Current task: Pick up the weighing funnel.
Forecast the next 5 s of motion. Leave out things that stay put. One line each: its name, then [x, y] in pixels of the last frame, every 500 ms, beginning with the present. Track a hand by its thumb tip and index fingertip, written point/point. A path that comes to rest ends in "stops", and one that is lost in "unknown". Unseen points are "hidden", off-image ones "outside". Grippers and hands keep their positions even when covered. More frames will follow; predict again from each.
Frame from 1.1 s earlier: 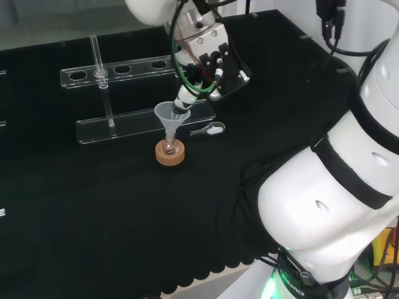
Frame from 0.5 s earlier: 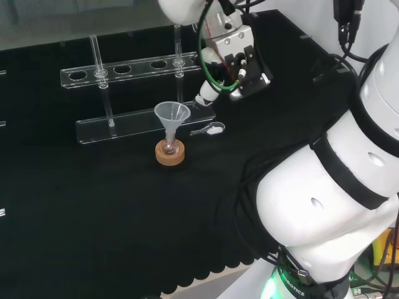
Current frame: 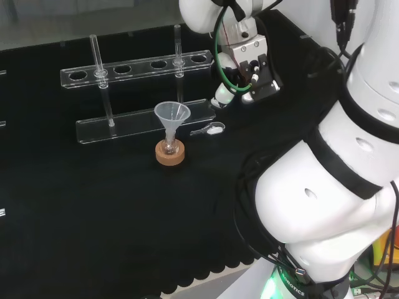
white and black robot hand: [215, 106]/[225, 90] [223, 111]/[232, 95] [219, 120]/[227, 104] [215, 128]/[222, 111] [214, 133]/[221, 116] [213, 136]/[221, 119] [213, 138]/[220, 121] [213, 140]/[220, 122] stops

